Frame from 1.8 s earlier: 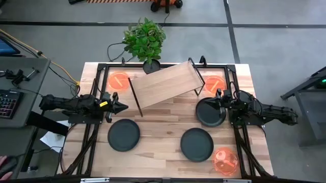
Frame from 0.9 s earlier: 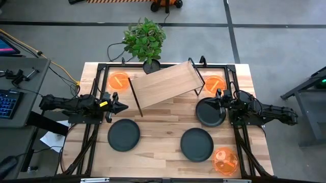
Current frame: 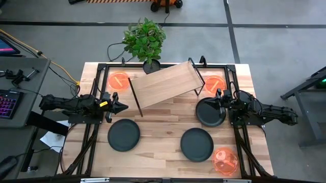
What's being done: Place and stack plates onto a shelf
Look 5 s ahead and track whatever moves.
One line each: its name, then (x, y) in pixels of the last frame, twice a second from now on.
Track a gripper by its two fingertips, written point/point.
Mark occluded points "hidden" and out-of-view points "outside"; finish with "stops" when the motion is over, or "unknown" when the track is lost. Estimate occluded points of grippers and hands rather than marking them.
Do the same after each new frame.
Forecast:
robot's right gripper: (204, 101)/(204, 101) (204, 101)/(204, 101) (204, 101)/(204, 101) (208, 92)/(208, 92) (219, 75)/(219, 75) (220, 77)/(222, 78) (221, 92)/(225, 95) (220, 93)/(222, 97) (221, 93)/(222, 95) (221, 90)/(221, 90) (223, 81)/(223, 81)

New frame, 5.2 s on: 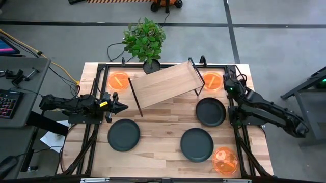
translucent orange plate: (212, 81) (212, 81) (212, 81) (211, 80) (210, 79) (208, 77) (210, 71) (207, 65) (197, 69) (188, 73) (182, 75)
robot's right gripper: (224, 79)/(224, 79) (222, 86)/(222, 86) (221, 87)/(223, 91) (218, 87)/(219, 91) (216, 85)/(217, 89) (215, 83)/(215, 83) (218, 74)/(218, 74) (221, 69)/(221, 69) (213, 60)/(213, 60) (197, 69)/(197, 69) (193, 73)/(193, 73)

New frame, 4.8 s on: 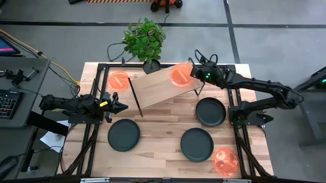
dark gray plate: (124, 135) (124, 135) (124, 135) (124, 135) (124, 135) (124, 135) (124, 135) (124, 136) (125, 137) (135, 122) (149, 103)
robot's left gripper: (128, 107)/(128, 107) (128, 107)/(128, 107) (128, 107)/(128, 107) (128, 107)/(128, 107) (121, 99)/(121, 99) (116, 112)/(117, 115) (123, 115)/(124, 118) (126, 117)/(127, 121) (127, 120)/(127, 123) (126, 128)/(126, 128) (141, 90)/(141, 90)
robot's right gripper: (194, 72)/(194, 72) (193, 72)/(194, 73) (195, 70)/(198, 71) (195, 74)/(195, 73) (196, 96)/(194, 93) (195, 97)/(194, 93) (195, 98)/(195, 94) (195, 98)/(195, 94) (195, 99)/(196, 95) (195, 99)/(196, 95) (195, 96)/(195, 92)

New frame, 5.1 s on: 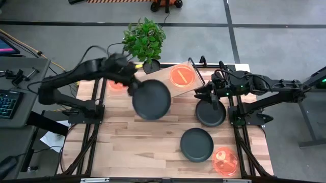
dark gray plate: (151, 100) (151, 87) (150, 87) (155, 87) stops
dark gray plate: (211, 112) (211, 112) (211, 112) (211, 112) (211, 112) (211, 112) (211, 112) (211, 112) (203, 112) (194, 112) (184, 113)
robot's left gripper: (143, 84)/(143, 84) (142, 76)/(142, 76) (140, 74)/(141, 75) (138, 72)/(140, 74) (129, 74)/(131, 76) (132, 88)/(131, 90) (132, 85)/(131, 87) stops
robot's right gripper: (195, 96)/(195, 92) (195, 96)/(195, 92) (195, 95)/(195, 91) (195, 95)/(195, 91) (194, 95)/(194, 92) (208, 121)/(211, 118) (209, 128)/(213, 126) (213, 128)/(215, 124) (214, 125)/(215, 123) (210, 125)/(210, 125) (191, 124)/(191, 124)

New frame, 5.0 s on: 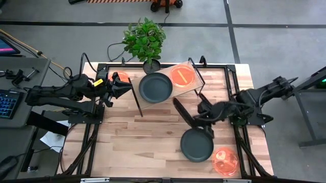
dark gray plate: (184, 113) (164, 94) (155, 86) (154, 86) (155, 86) (155, 86) (155, 85) (155, 85) (155, 85) (156, 84) (157, 81)
dark gray plate: (197, 145) (197, 145) (197, 145) (197, 145) (197, 145) (197, 145) (194, 141) (187, 132) (180, 123) (169, 105) (157, 81)
robot's left gripper: (132, 85)/(131, 87) (129, 82)/(129, 84) (123, 76)/(122, 79) stops
robot's right gripper: (191, 124)/(191, 124) (168, 103)/(168, 103) (164, 99)/(164, 99) (164, 99)/(163, 96) (180, 104)/(180, 97) (205, 125)/(209, 121) (208, 139)/(212, 136) (206, 141)/(209, 139) (198, 140)/(198, 140) (181, 93)/(181, 93) (170, 79)/(170, 79)

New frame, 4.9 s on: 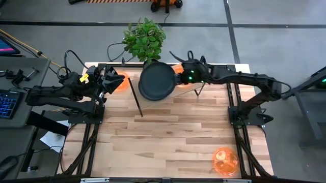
dark gray plate: (158, 80) (156, 83) (153, 86) stops
dark gray plate: (158, 80) (156, 83) (153, 86) stops
translucent orange plate: (119, 81) (119, 81) (119, 81) (119, 81) (119, 81) (119, 81) (119, 81) (119, 81) (120, 80) (120, 79) (116, 75)
robot's left gripper: (124, 76)/(123, 79) (124, 76)/(123, 79) (124, 76)/(123, 79) (126, 74)/(126, 76) (117, 73)/(119, 74) (118, 82)/(120, 84) (119, 86)/(120, 88) (121, 88)/(122, 90) (119, 88)/(120, 90) (120, 87)/(120, 87) (117, 85)/(117, 85)
robot's right gripper: (173, 78)/(173, 78) (167, 81)/(167, 81) (165, 82)/(169, 81) (178, 84)/(181, 82) (190, 87)/(195, 84) (190, 87)/(195, 84) (191, 85)/(195, 82) stops

